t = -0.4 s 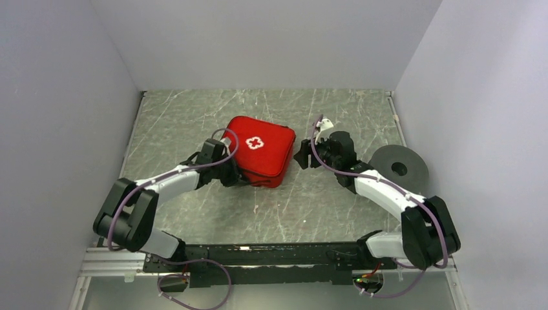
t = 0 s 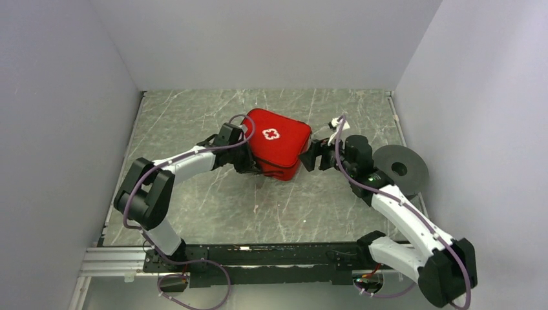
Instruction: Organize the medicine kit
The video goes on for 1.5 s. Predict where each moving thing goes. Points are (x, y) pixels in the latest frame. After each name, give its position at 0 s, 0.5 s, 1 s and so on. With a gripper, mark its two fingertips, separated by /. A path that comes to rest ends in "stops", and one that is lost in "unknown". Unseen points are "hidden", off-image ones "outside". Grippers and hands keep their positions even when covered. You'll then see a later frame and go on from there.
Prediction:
robot's left gripper: (262, 170)/(262, 170) (255, 177)/(267, 173) (233, 172)/(255, 168) (202, 163)/(227, 164)
robot's right gripper: (299, 155)/(316, 150) (304, 165)/(325, 162) (308, 158)/(330, 160) (320, 153)/(344, 157)

